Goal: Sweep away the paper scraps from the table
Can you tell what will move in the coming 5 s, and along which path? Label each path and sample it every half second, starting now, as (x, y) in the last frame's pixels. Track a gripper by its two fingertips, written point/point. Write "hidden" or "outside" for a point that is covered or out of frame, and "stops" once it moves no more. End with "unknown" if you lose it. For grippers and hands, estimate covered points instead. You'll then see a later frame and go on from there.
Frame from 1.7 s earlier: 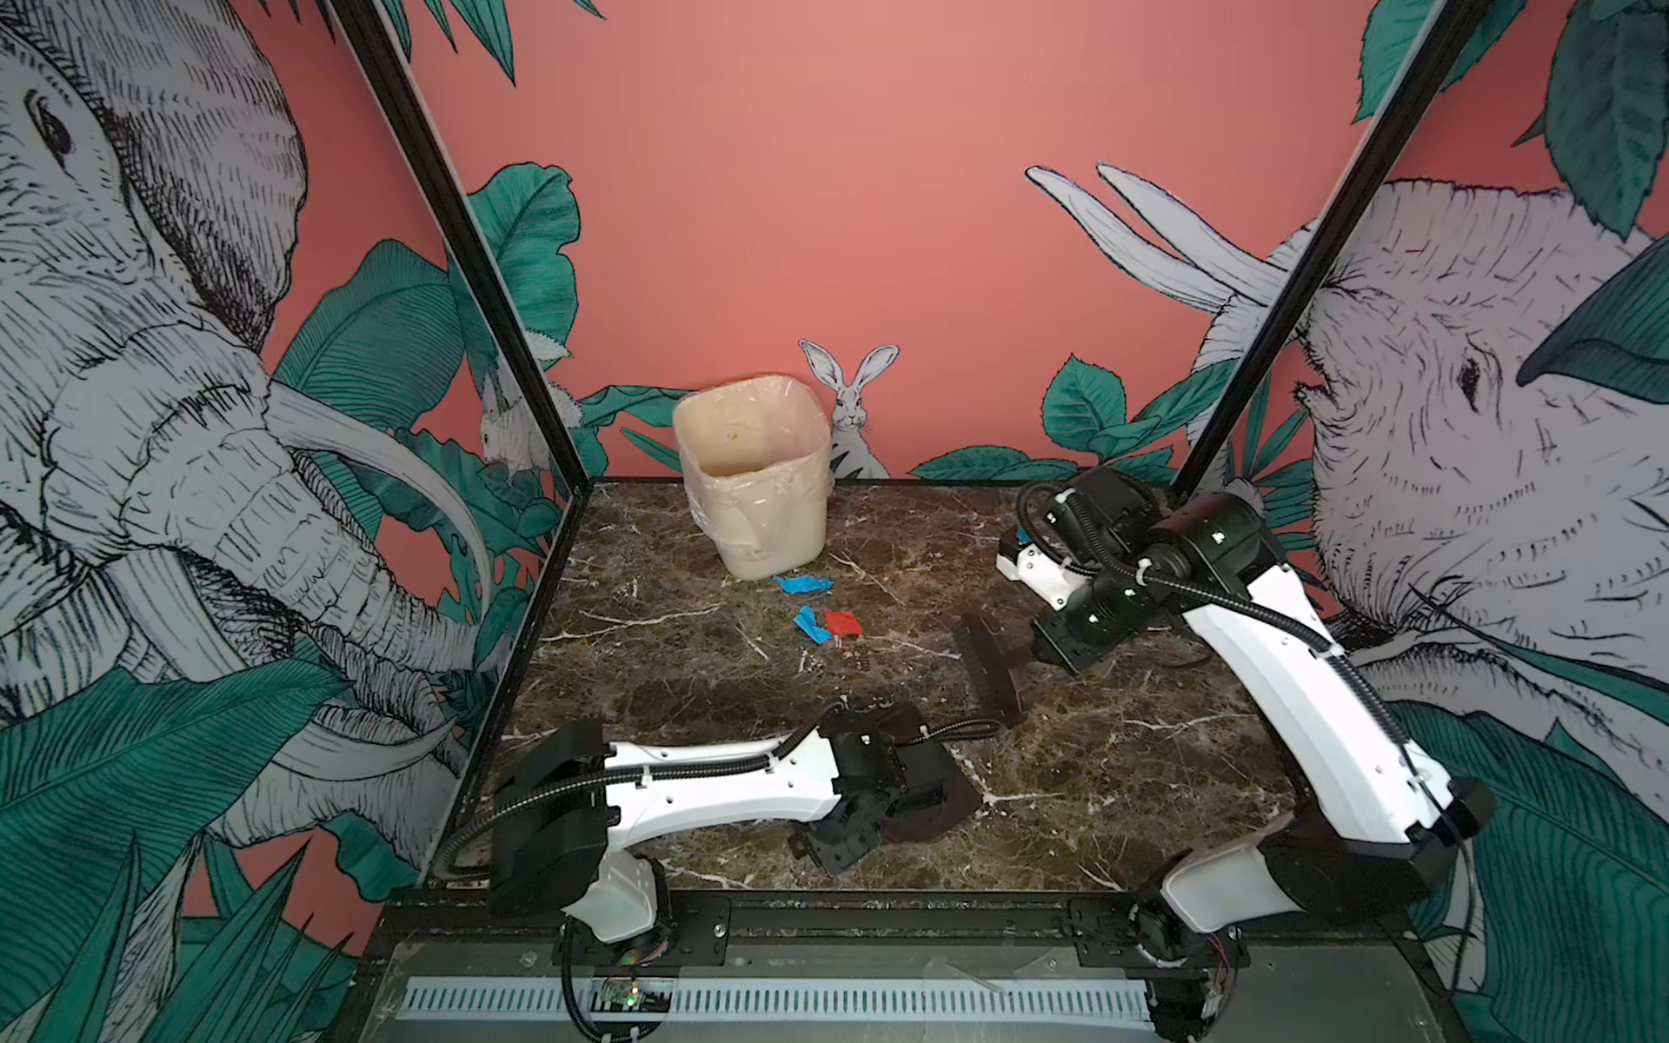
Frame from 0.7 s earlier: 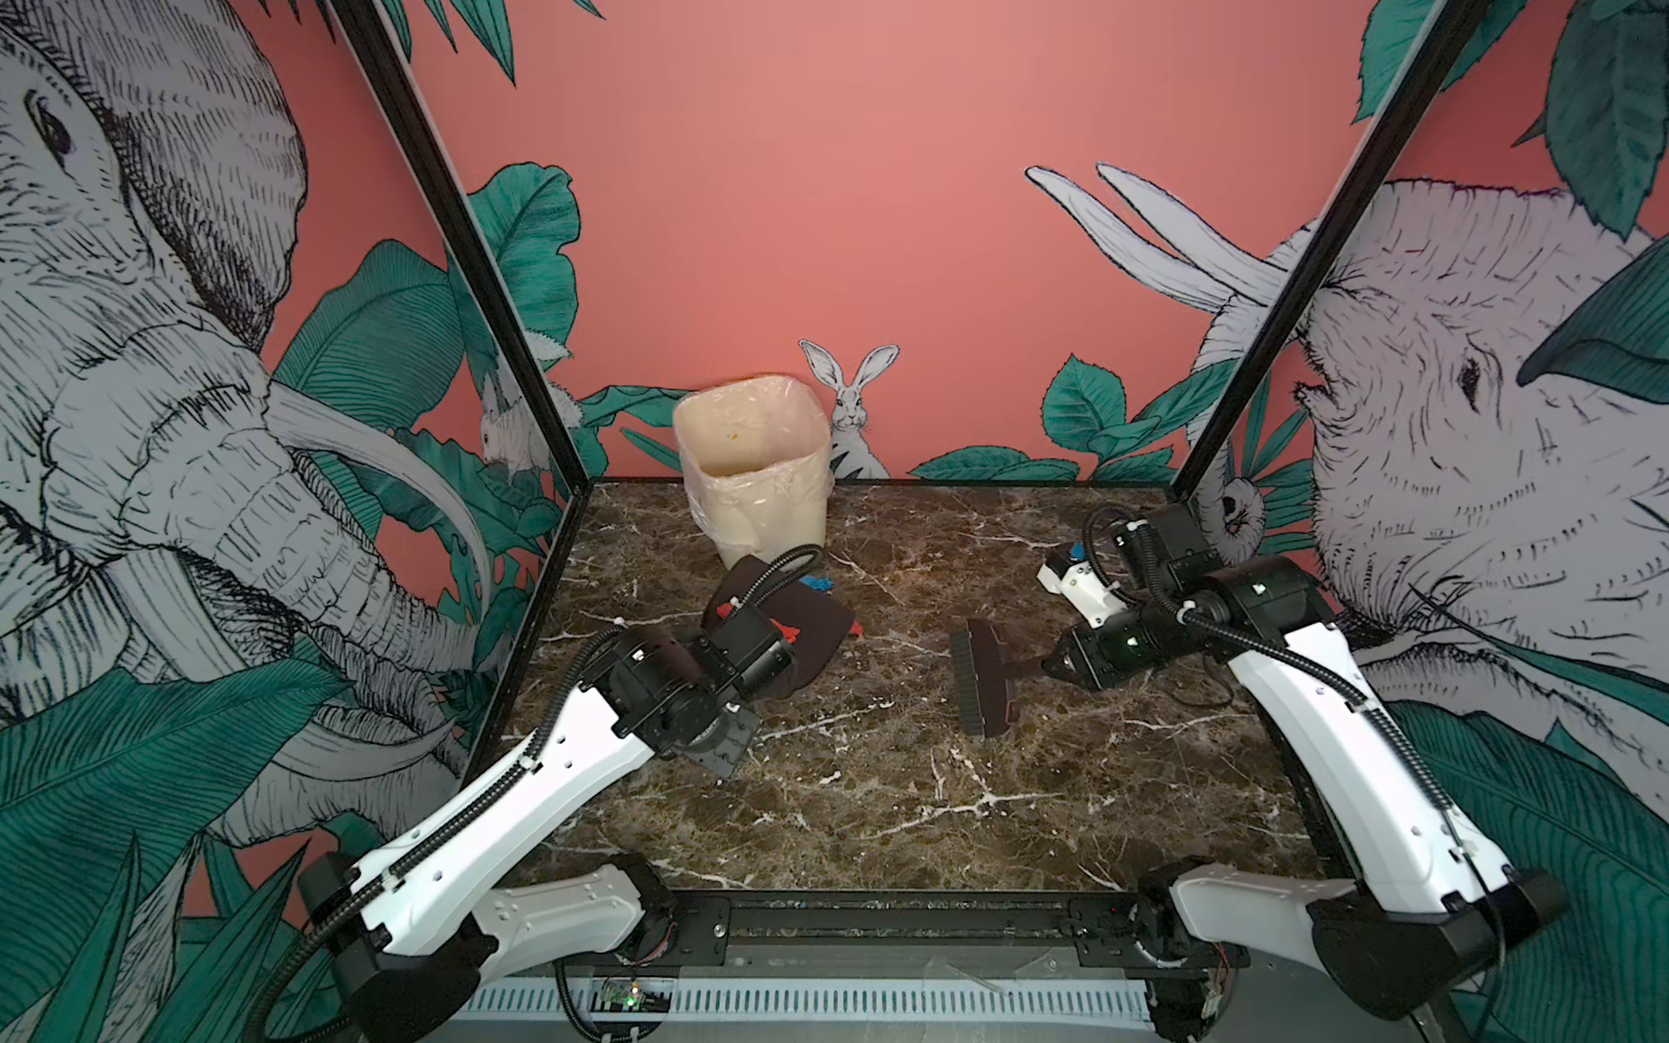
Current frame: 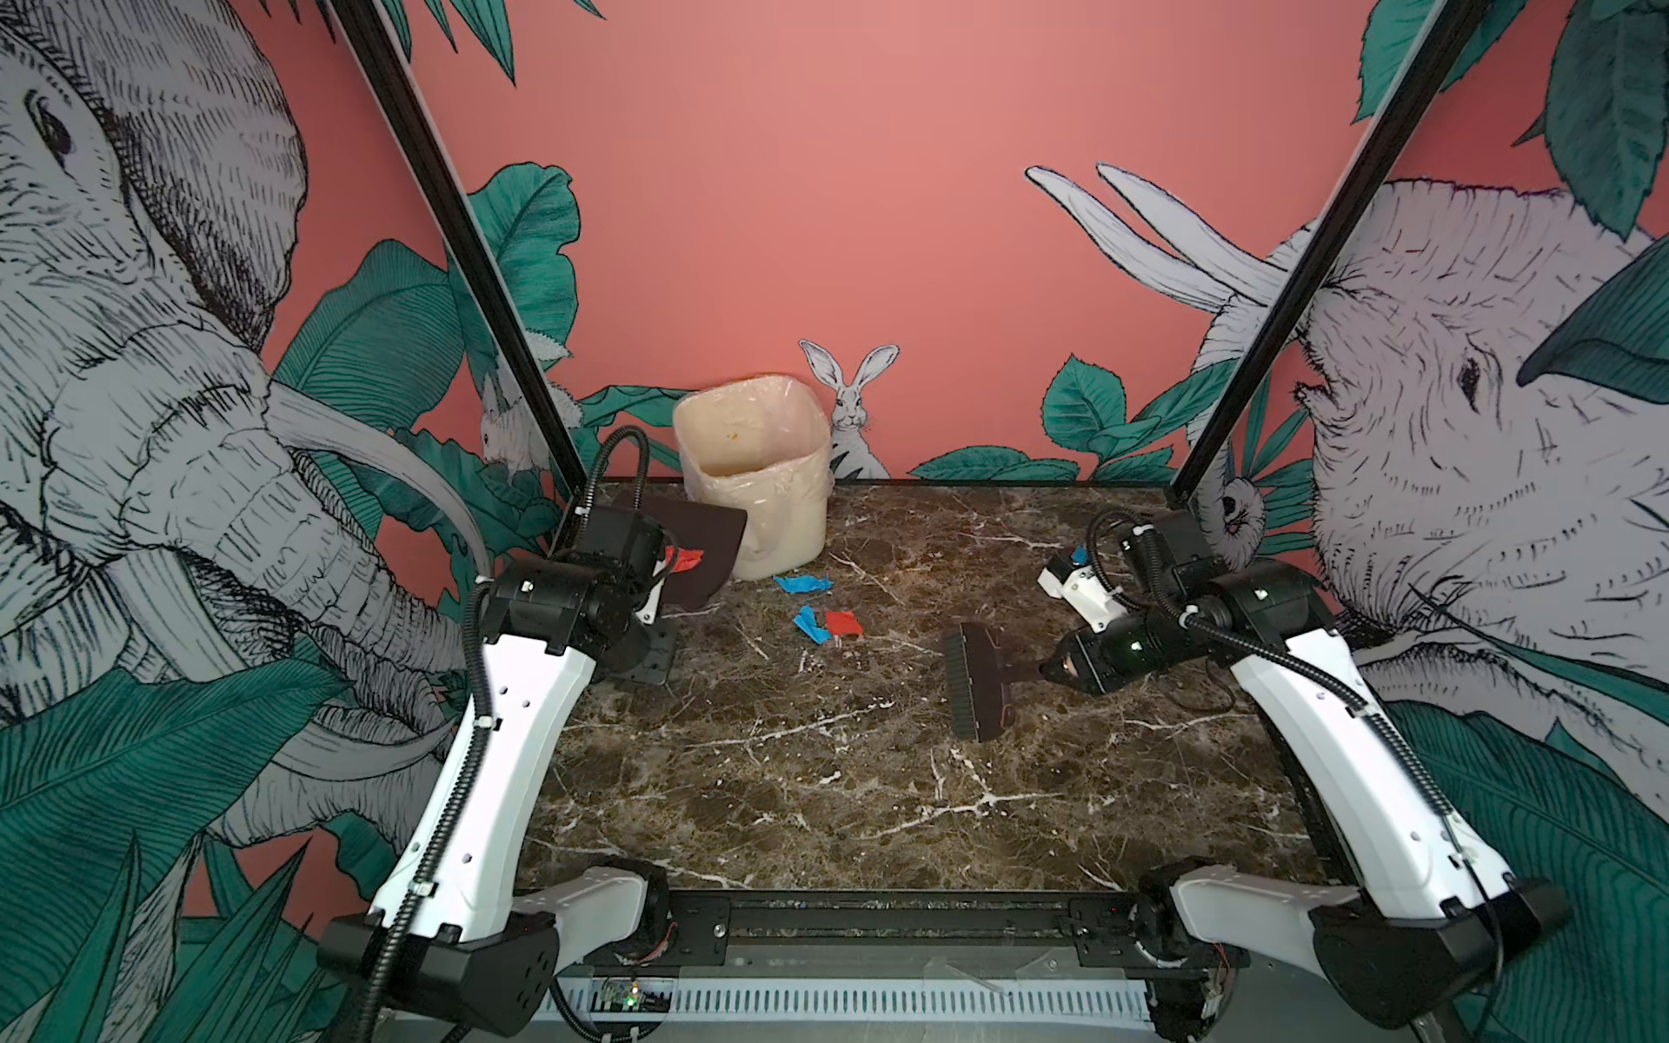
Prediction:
dark brown dustpan: (678, 553) (650, 478) (644, 429) (671, 421) (696, 409) (709, 396) (746, 399) (752, 382) (737, 334) (760, 415) (754, 471)
dark brown hand brush: (988, 678) (983, 688) (978, 695) (973, 698) (970, 704) (970, 707) (973, 707) (973, 707) (966, 698) (890, 673) (821, 628)
red paper scrap: (683, 558) (654, 488) (647, 444) (677, 449) hidden hidden hidden hidden hidden hidden hidden
robot's left gripper: (629, 660)/(649, 663) (614, 584)/(633, 584) (596, 521)/(615, 523) (617, 503)/(635, 510) (619, 482)/(634, 493) (631, 451)/(641, 465) (676, 423)/(678, 440) (674, 396)/(674, 413) (655, 386)/(660, 403) (666, 494)/(682, 506) (673, 587)/(691, 596)
robot's right gripper: (1046, 673)/(1054, 670) (1045, 678)/(1053, 675) (1039, 687)/(1047, 684) (1037, 689)/(1045, 686) (1036, 694)/(1044, 691) (1037, 696)/(1045, 693) (1038, 696)/(1045, 694) (1038, 696)/(1046, 694) (1037, 694)/(1044, 692) (957, 662)/(964, 661) (879, 617)/(886, 619)

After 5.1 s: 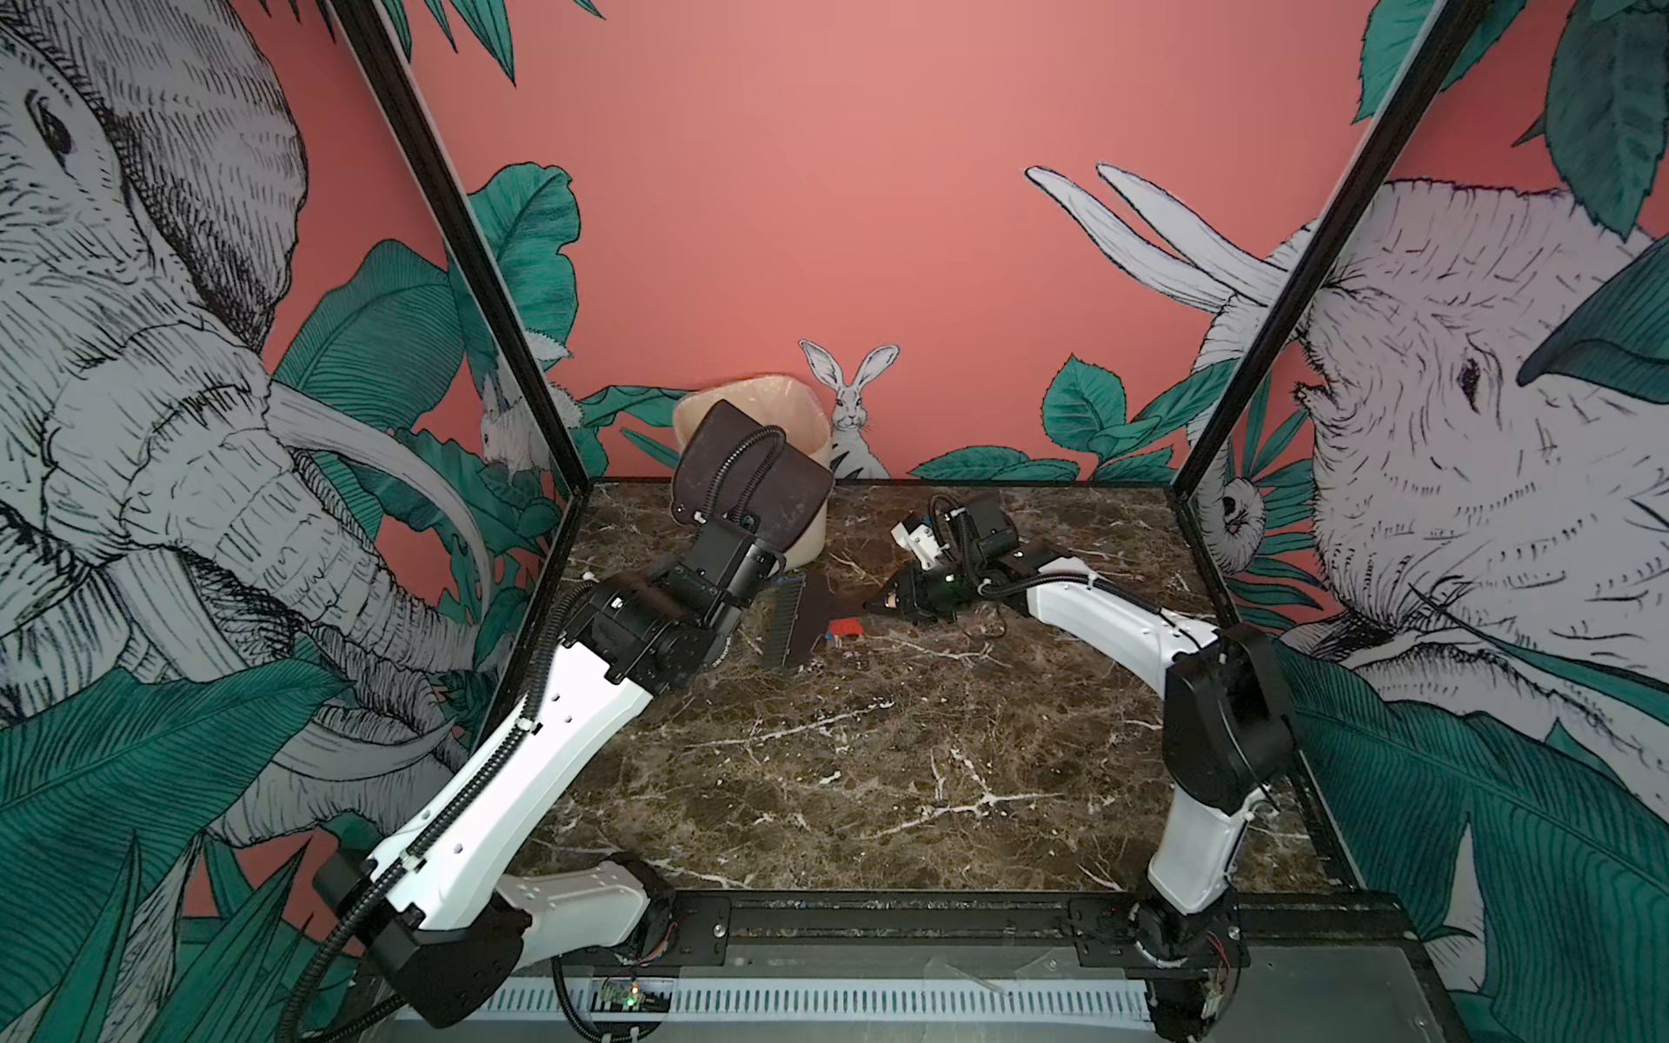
dark brown dustpan: (751, 480) (751, 485) (779, 498) (825, 544) (853, 633) (877, 696) (881, 720) (883, 733) (887, 743) (898, 749) (907, 754)
dark brown hand brush: (808, 618) (808, 613) (939, 634) (1009, 633) (1043, 641) (1044, 652) (1038, 662) (1029, 672) (1012, 674) (1008, 669) (997, 679)
red paper scrap: (842, 623) (842, 623) (931, 678) (976, 695) (983, 696) (983, 696) (983, 696) (983, 696) (974, 704) (968, 709) (962, 724)
blue paper scrap: hidden (821, 634) hidden (978, 675) (982, 673) (983, 673) (983, 673) (979, 675) (964, 683) (953, 687) hidden
robot's left gripper: (675, 588)/(693, 598) (677, 594)/(694, 604) (696, 599)/(713, 608) (740, 629)/(756, 640) (770, 714)/(784, 726) (794, 775)/(807, 788) (796, 791)/(810, 804) (798, 802)/(811, 816) (802, 806)/(814, 820) (810, 806)/(822, 820) (823, 815)/(834, 829)
robot's right gripper: (869, 609)/(875, 612) (870, 600)/(876, 604) (989, 628)/(996, 632) (1061, 636)/(1069, 639) (1084, 633)/(1095, 631) (1065, 639)/(1074, 632) (1049, 643)/(1057, 635) (1035, 649)/(1043, 641) (1014, 661)/(1021, 653) (1013, 650)/(1020, 641) (1002, 648)/(1008, 639)

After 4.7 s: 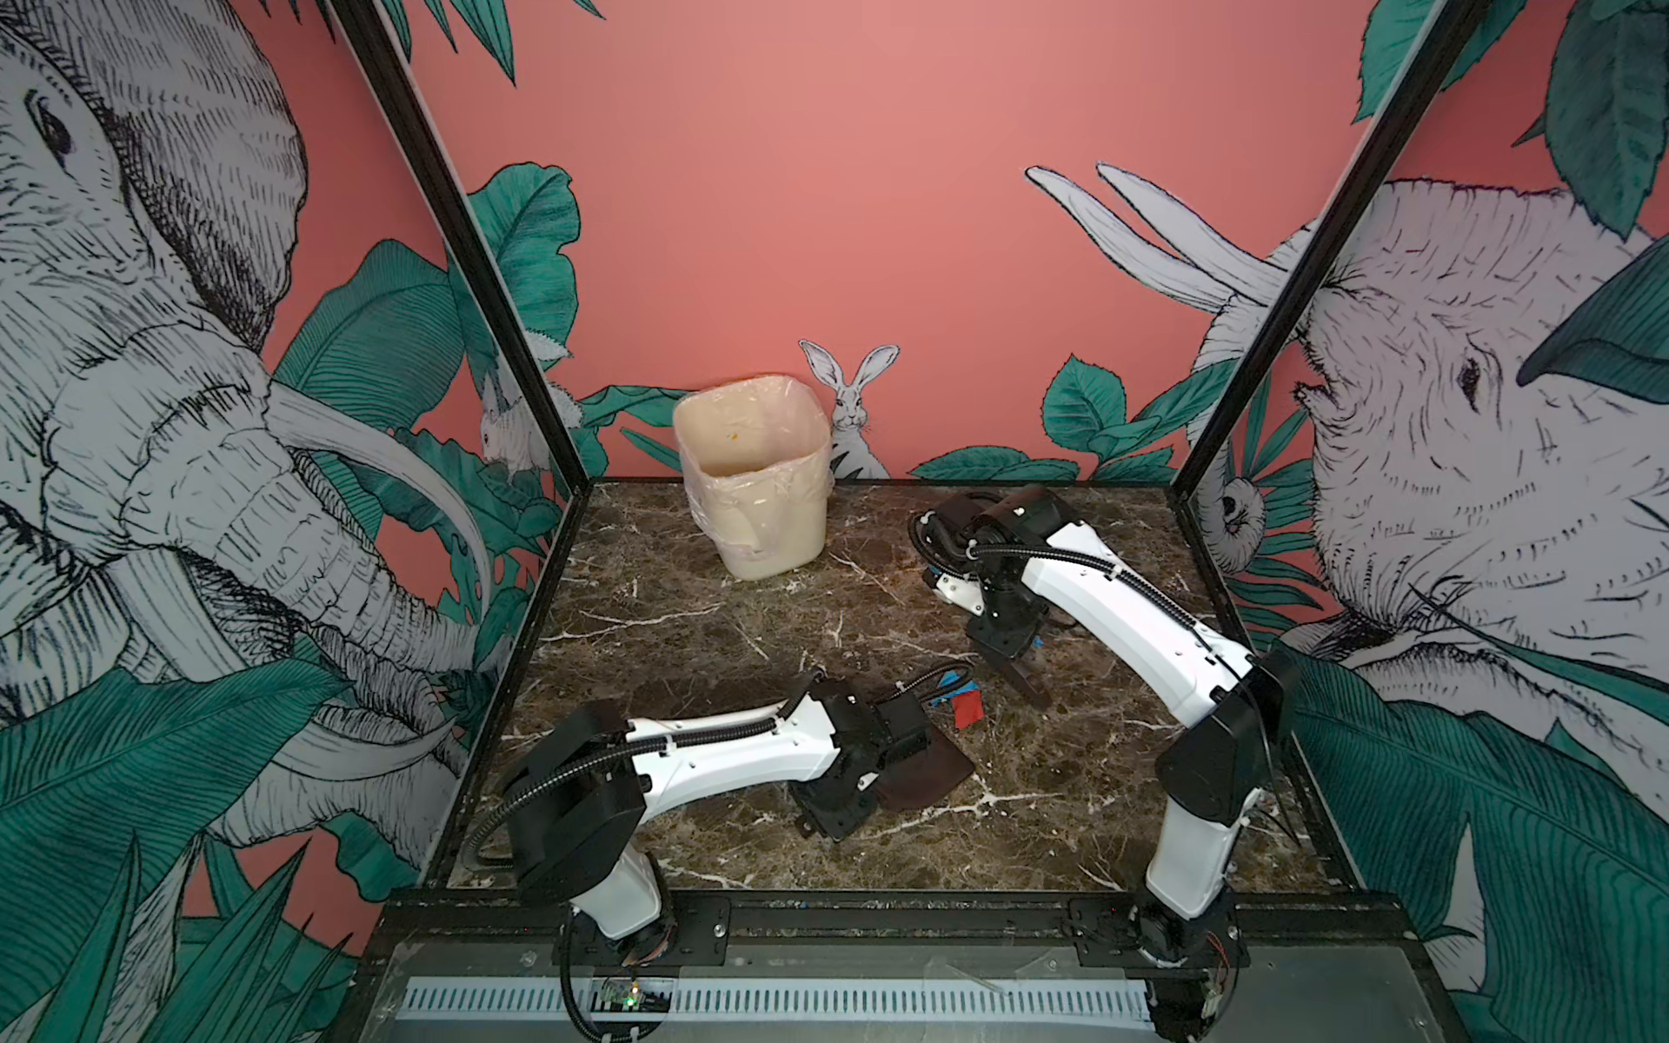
dark brown dustpan: (905, 751) (908, 756) (911, 760) (913, 764) (913, 764) (912, 764) (910, 761) (889, 736) (837, 685) (776, 632) (700, 573)
dark brown hand brush: (1009, 668) (989, 687) (968, 707) (952, 722) (955, 724) (952, 725) (944, 710) (949, 692) (961, 696) stops
red paper scrap: (968, 709) (958, 733) (949, 758) (941, 777) (941, 777) (934, 780) (923, 782) (904, 755) (857, 701) (800, 646) (724, 586)
blue paper scrap: (952, 686) hidden hidden hidden hidden hidden hidden hidden hidden (777, 626) hidden
robot's left gripper: (819, 809)/(830, 824) (823, 815)/(834, 830) (824, 816)/(835, 830) (822, 818)/(833, 833) (822, 816)/(834, 831) (820, 817)/(832, 832) (819, 815)/(830, 830) (819, 800)/(831, 814) (789, 773)/(803, 786) (712, 737)/(729, 745) (644, 692)/(664, 693)
robot's right gripper: (1010, 648)/(1016, 638) (997, 652)/(1003, 643) (975, 673)/(980, 663) (960, 702)/(966, 691) (975, 694)/(981, 684) (953, 707)/(958, 696) (943, 699)/(949, 689) (999, 667)/(1006, 658) (1031, 685)/(1039, 678) (1012, 686)/(1020, 679) (1008, 684)/(1015, 677)

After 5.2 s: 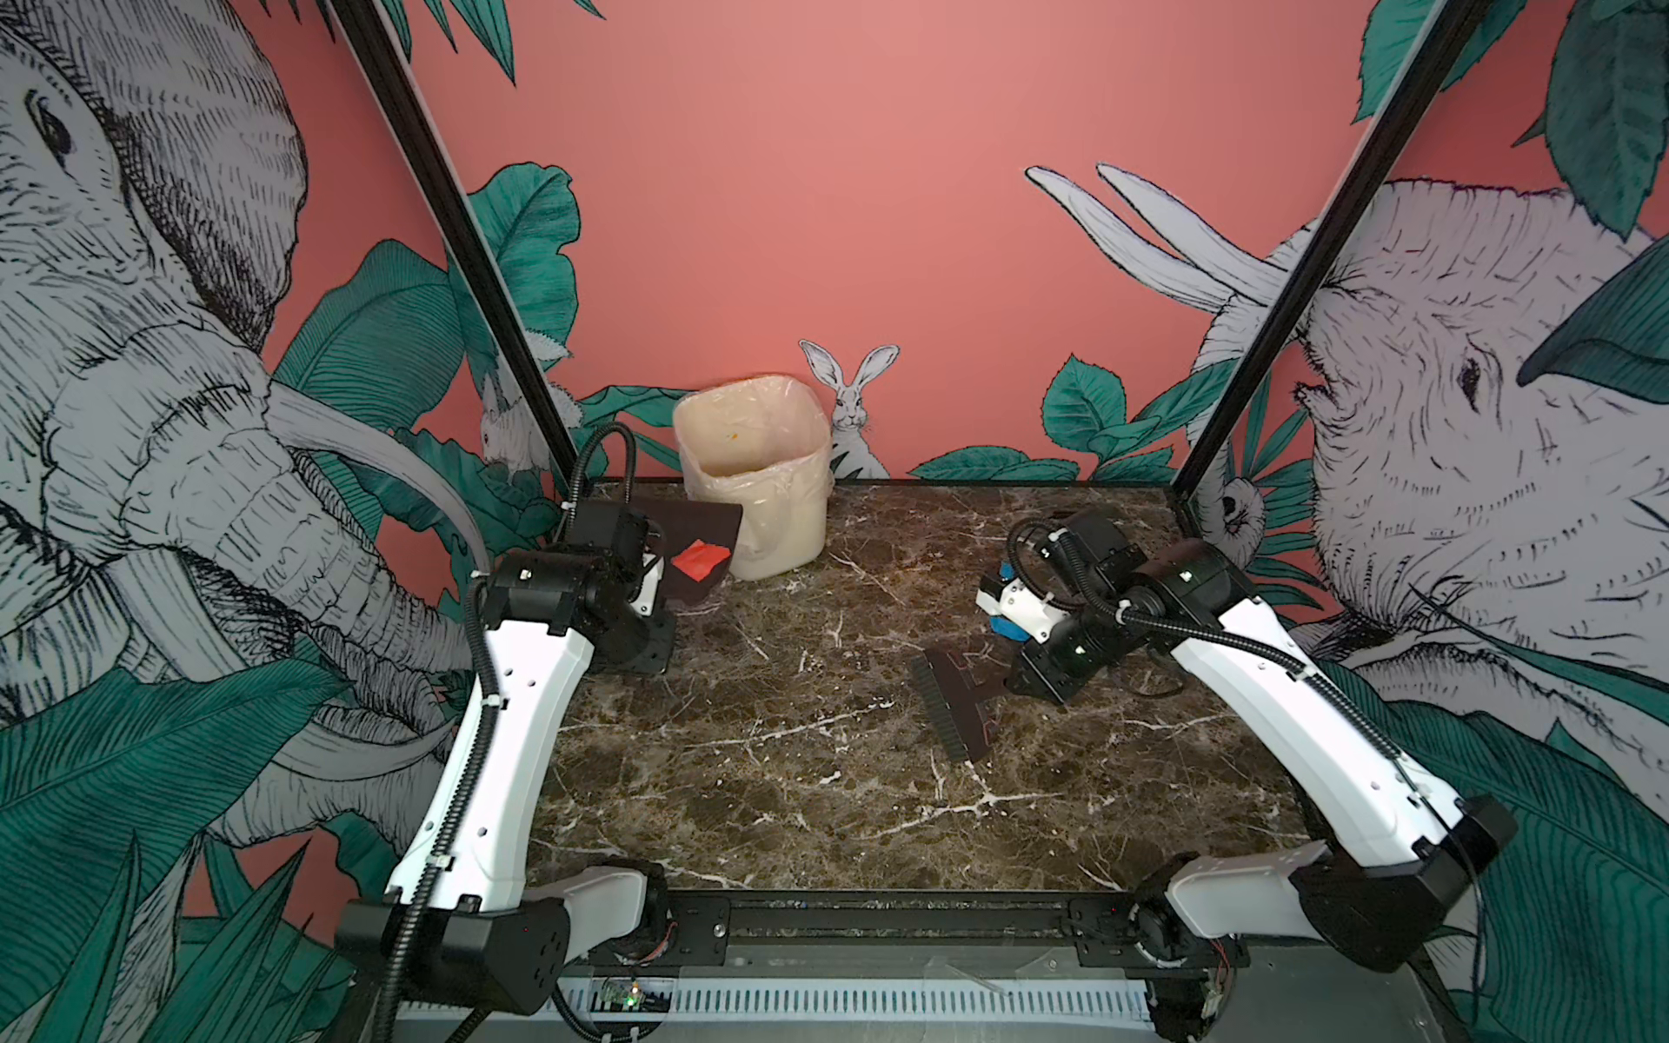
dark brown dustpan: (675, 550) (653, 480) (648, 432) (669, 421) (685, 416) (695, 398) (716, 396) (741, 399) (756, 381) (819, 447) (882, 513)
dark brown hand brush: (962, 701) (964, 703) (965, 708) (964, 720) (961, 733) (960, 737) (958, 740) (957, 743) (962, 748) (1014, 694) (1067, 639)
red paper scrap: (699, 561) (674, 495) (668, 451) (684, 445) (697, 447) hidden hidden hidden hidden hidden hidden
robot's left gripper: (635, 657)/(655, 658) (606, 578)/(626, 577) (605, 524)/(623, 525) (620, 512)/(638, 516) (616, 501)/(633, 508) (621, 474)/(636, 485) (626, 465)/(638, 479) (659, 444)/(665, 460) (672, 406)/(674, 422) (659, 387)/(667, 403) (793, 540)/(803, 554)
robot's right gripper: (1010, 687)/(1018, 681) (1014, 688)/(1021, 681) (1018, 695)/(1026, 688) (1020, 706)/(1027, 700) (1017, 711)/(1024, 705) (1018, 717)/(1025, 711) (1016, 721)/(1023, 716) (1017, 721)/(1024, 716) (1021, 729)/(1028, 723) (1048, 703)/(1056, 696) (1084, 635)/(1093, 628)

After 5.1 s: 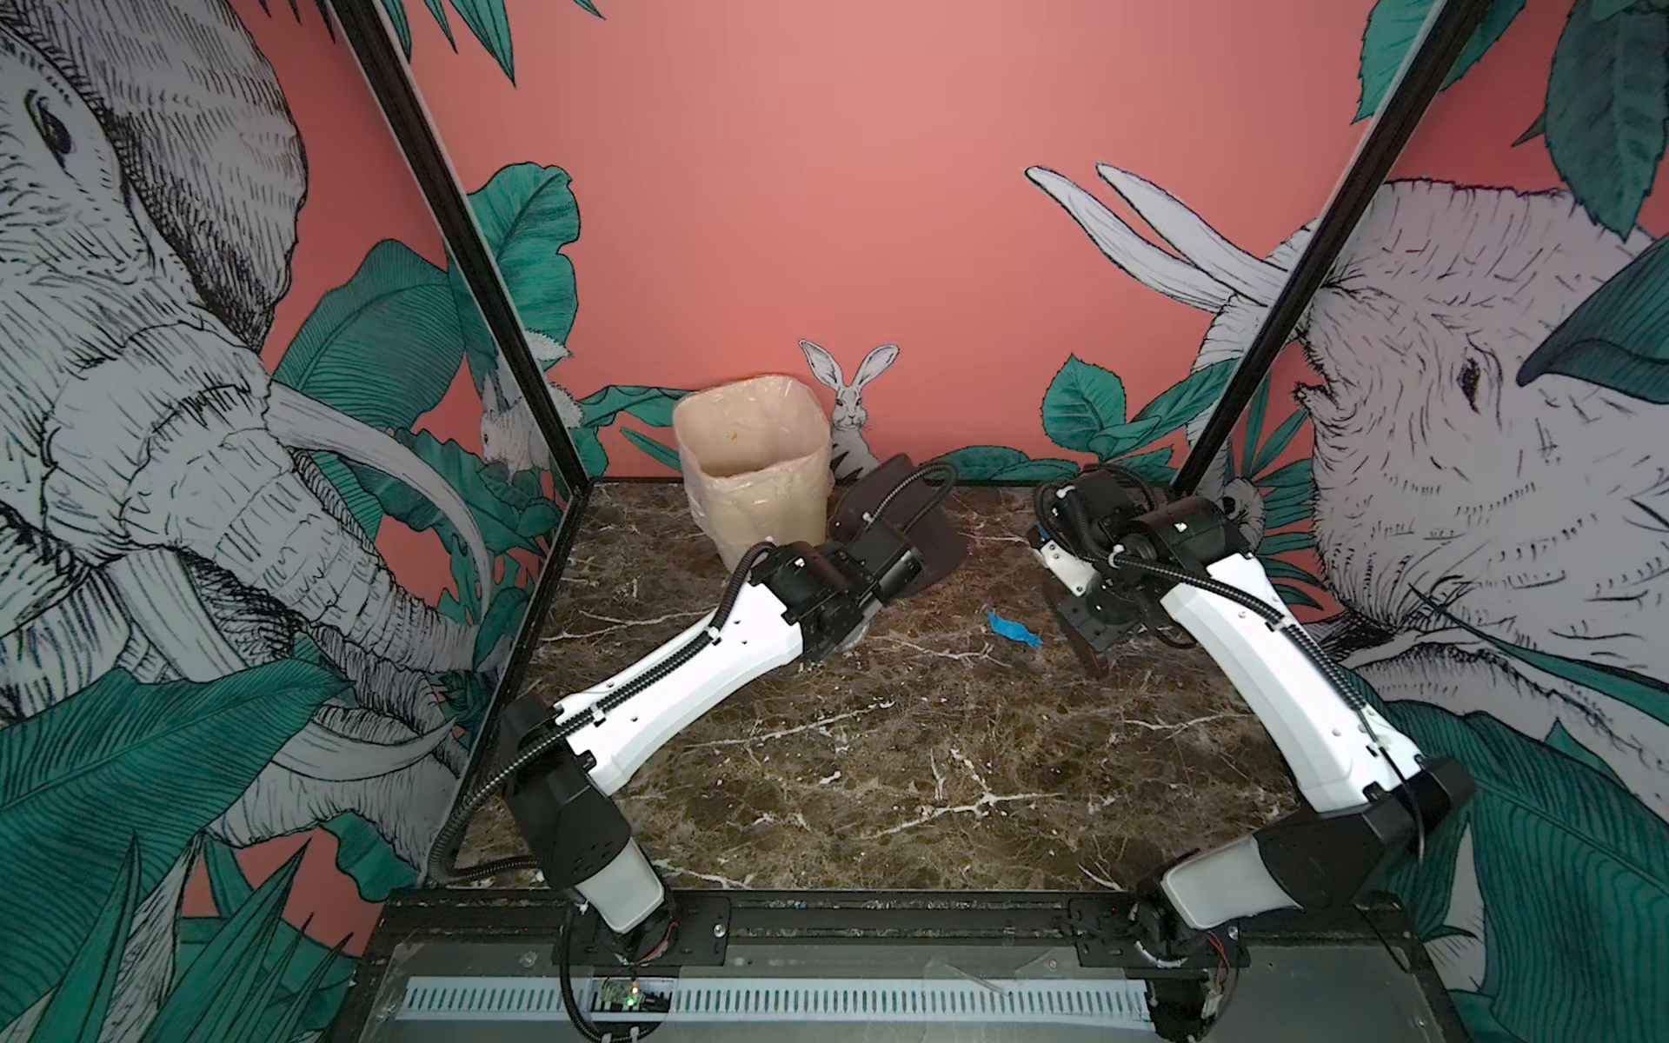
dark brown dustpan: (894, 527) (887, 614) (881, 689) (881, 717) (888, 729) (891, 734) (895, 737) (896, 727) (894, 698) (876, 653) (800, 613)
dark brown hand brush: (1077, 628) (1054, 620) (1026, 619) (979, 653) (970, 660) (968, 663) (950, 688) (962, 691) (994, 681) (988, 685) (977, 688)
blue paper scrap: (1012, 628) (1012, 628) (1003, 635) (960, 666) (944, 679) (941, 681) hidden hidden (901, 678) (881, 636) (799, 599)
blue paper scrap: hidden hidden hidden hidden hidden hidden hidden hidden (869, 648) (848, 608) (765, 575)
robot's left gripper: (801, 584)/(812, 598) (797, 699)/(810, 712) (800, 759)/(813, 772) (800, 787)/(813, 799) (807, 798)/(820, 810) (811, 802)/(823, 815) (810, 803)/(822, 815) (808, 799)/(820, 812) (811, 765)/(824, 777) (793, 733)/(808, 746) (720, 712)/(737, 721)
robot's right gripper: (1091, 625)/(1100, 617) (1062, 598)/(1071, 590) (1028, 609)/(1034, 601) (976, 645)/(981, 635) (969, 642)/(974, 632) (973, 644)/(977, 634) (945, 690)/(950, 680) (975, 683)/(981, 673) (1028, 671)/(1037, 663) (1032, 683)/(1041, 678) (1021, 684)/(1030, 679)

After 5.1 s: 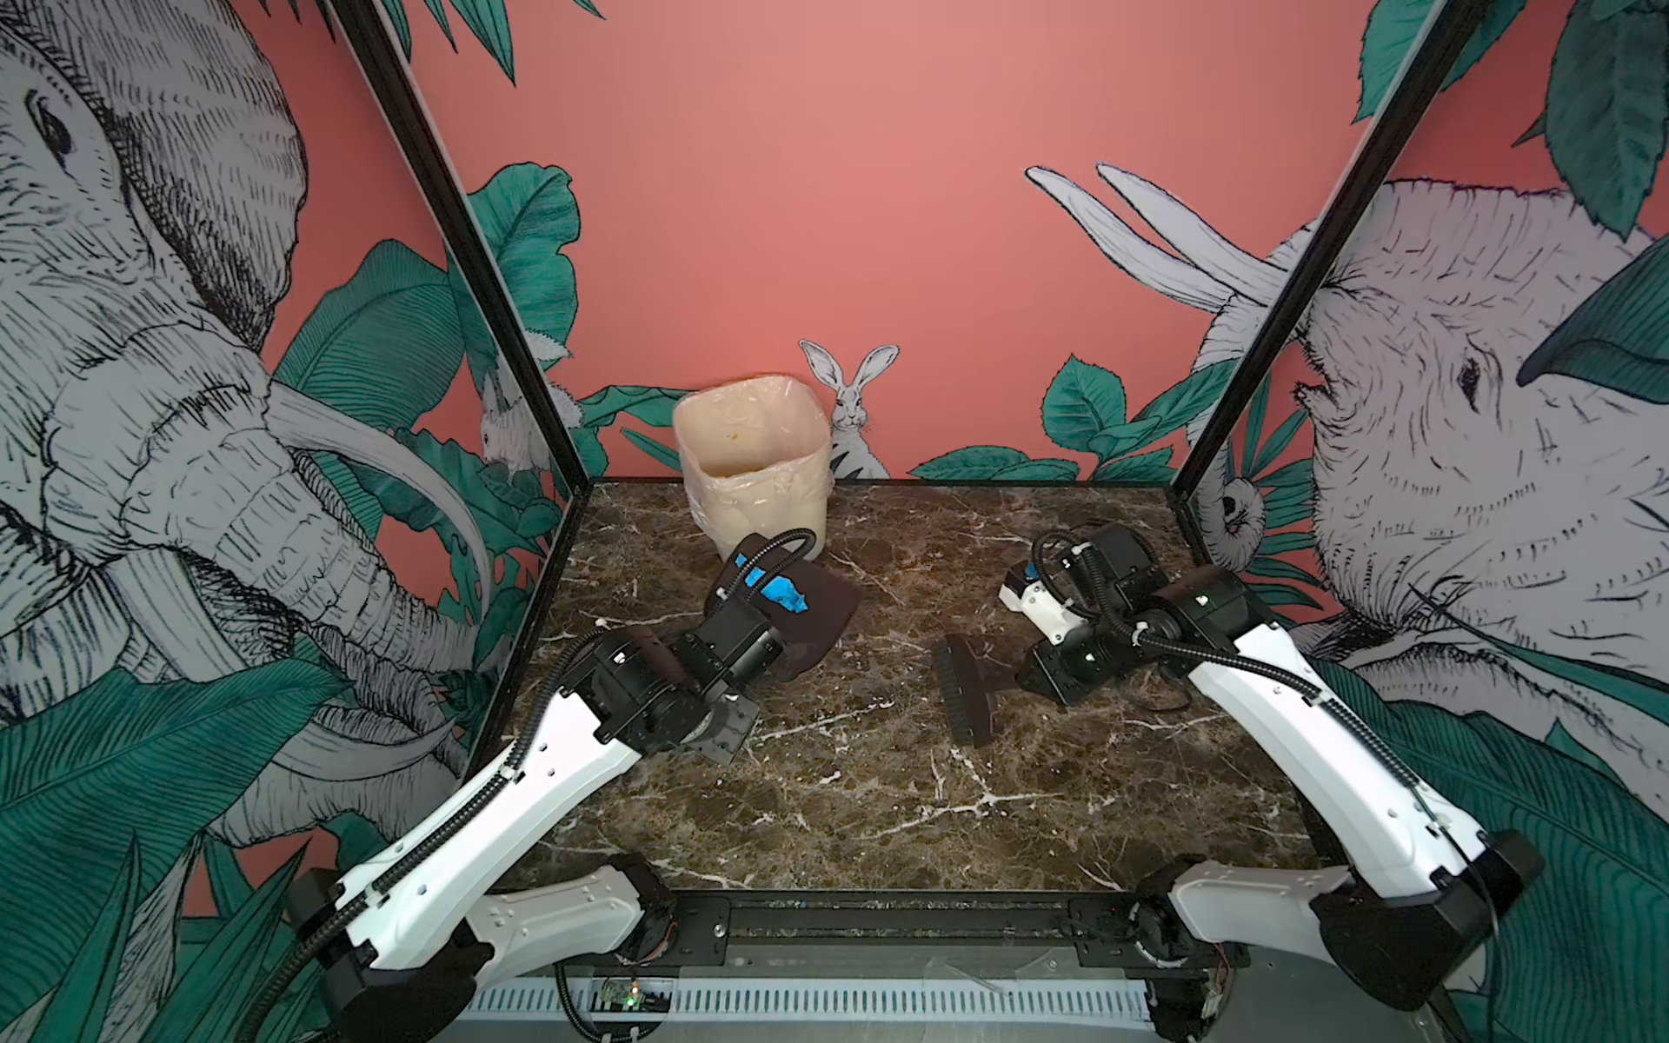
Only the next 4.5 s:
dark brown dustpan: (782, 605) (719, 566) (679, 514) (664, 472) (651, 442) (651, 422) (670, 420) (683, 409) (705, 407) (729, 407)
dark brown hand brush: (975, 688) (977, 683) (979, 681) (981, 687) (976, 694) (969, 710) (962, 717) stops
blue paper scrap: (780, 592) (715, 556) (675, 505) (664, 463) (653, 445) (658, 433) (681, 454) hidden hidden hidden
blue paper scrap: (746, 568) (696, 558) hidden hidden hidden hidden hidden hidden hidden hidden
robot's left gripper: (707, 710)/(724, 719) (655, 677)/(674, 682) (628, 627)/(648, 629) (630, 580)/(649, 582) (596, 533)/(616, 536) (601, 512)/(620, 515) (612, 505)/(630, 510) (621, 493)/(637, 501) (631, 468)/(645, 479) (647, 448)/(655, 463)

